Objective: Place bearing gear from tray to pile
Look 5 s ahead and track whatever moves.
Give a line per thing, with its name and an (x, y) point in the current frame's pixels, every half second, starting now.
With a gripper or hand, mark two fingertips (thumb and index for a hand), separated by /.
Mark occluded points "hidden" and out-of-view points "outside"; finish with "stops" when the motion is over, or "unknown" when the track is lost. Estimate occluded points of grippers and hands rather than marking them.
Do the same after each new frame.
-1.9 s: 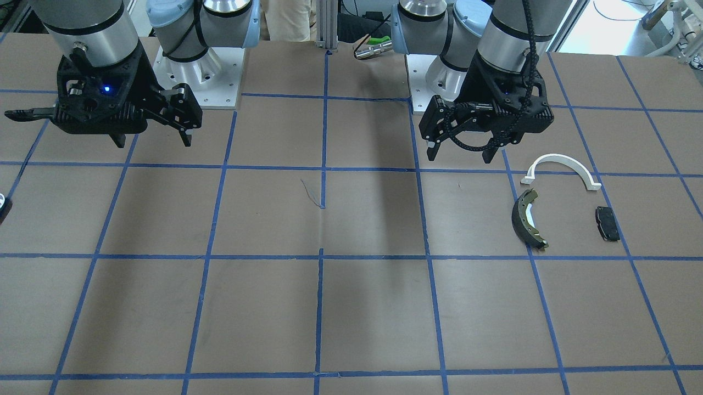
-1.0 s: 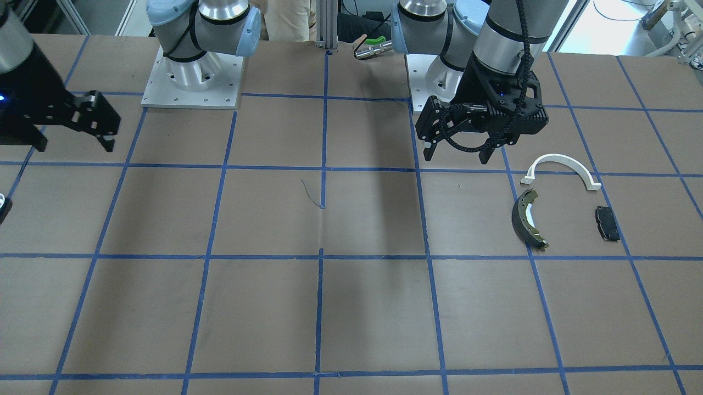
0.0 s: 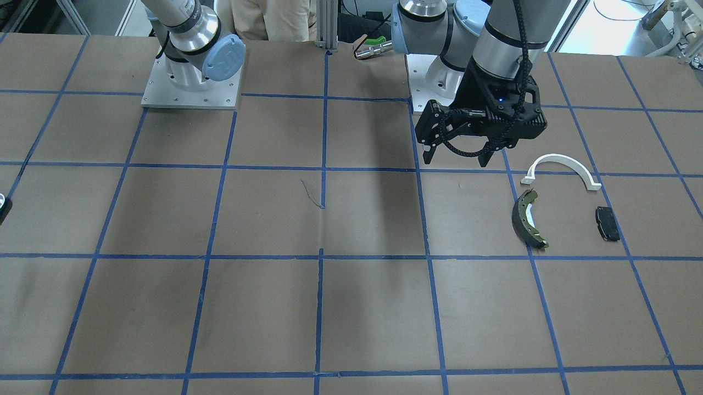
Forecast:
robot's left gripper: (479, 164)/(428, 161) (479, 164)/(428, 161) (479, 163)/(428, 160) (479, 162)/(428, 159) (478, 160)/(428, 157) (481, 162)/(431, 161) (483, 163)/(432, 162) (488, 160)/(436, 159) (491, 158)/(439, 157) stops
robot's right gripper: outside outside outside outside outside outside outside outside (3, 255)/outside (145, 248)/(133, 247) (292, 227)/(281, 226)

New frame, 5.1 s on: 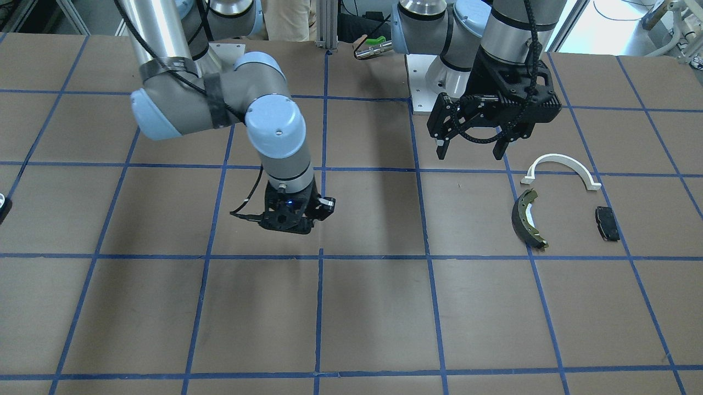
robot's left gripper: (493, 158)/(442, 157) (491, 157)/(440, 157) (480, 165)/(431, 165) (436, 176)/(390, 177) (376, 198)/(334, 202) (361, 215)/(322, 219) (364, 221)/(327, 224) (363, 224)/(328, 227) (361, 226)/(328, 229) (352, 229)/(338, 230) (363, 229)/(353, 229)
robot's right gripper: (310, 222)/(300, 221) (342, 219)/(331, 217) (268, 260)/(227, 255) (72, 270)/(25, 270) outside outside outside outside outside outside (36, 273)/(24, 274)

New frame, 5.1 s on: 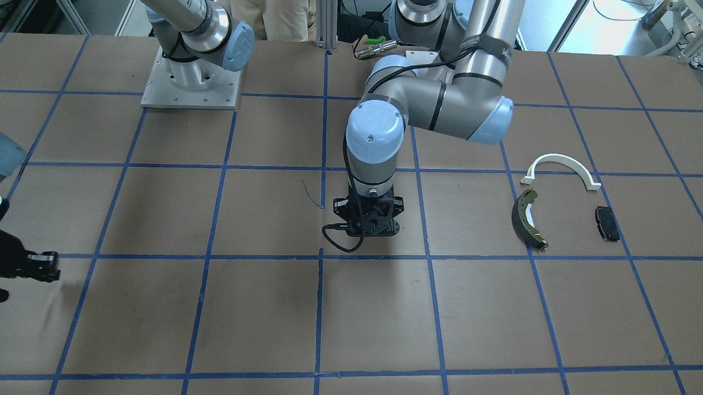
robot's left gripper: (374, 226)/(364, 226) (492, 194)/(480, 193) (566, 203)/(555, 202) (565, 217)/(555, 217) (578, 218)/(550, 217) (534, 222)/(493, 224) (419, 216)/(380, 222) (389, 214)/(352, 218) (386, 224)/(350, 228) (383, 225)/(356, 229) (377, 227)/(368, 228)
robot's right gripper: (60, 274)/(49, 275) (207, 265)/(196, 265) (328, 234)/(318, 232) (372, 224)/(360, 224) (300, 241)/(255, 243) (193, 169)/(132, 169) (212, 133)/(152, 136) (206, 152)/(151, 154) (200, 162)/(146, 162) (198, 163)/(145, 162) (193, 161)/(138, 160)

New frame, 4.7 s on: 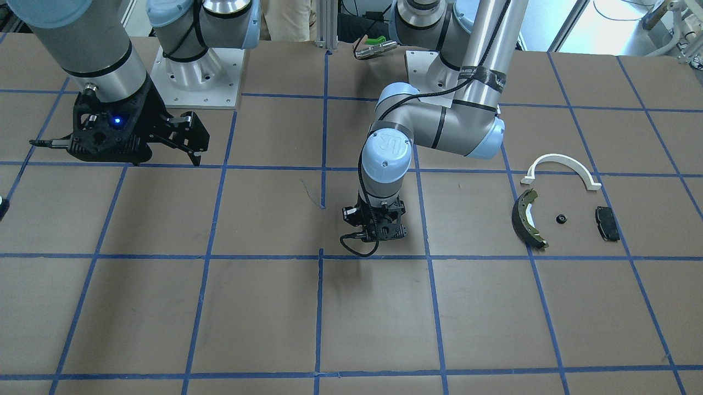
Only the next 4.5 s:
human hand: outside outside outside outside outside (361, 6)/(364, 11) (361, 16)/(365, 23) (360, 23)/(364, 30) (357, 25)/(361, 32) (354, 26)/(358, 33)
robot's left gripper: (378, 226)/(363, 228) (386, 229)/(377, 230) (465, 203)/(454, 204) (543, 197)/(533, 197) (557, 209)/(548, 209) (556, 211)/(546, 211) (572, 209)/(543, 209) (570, 184)/(520, 182) (509, 151)/(457, 151) (490, 152)/(438, 150)

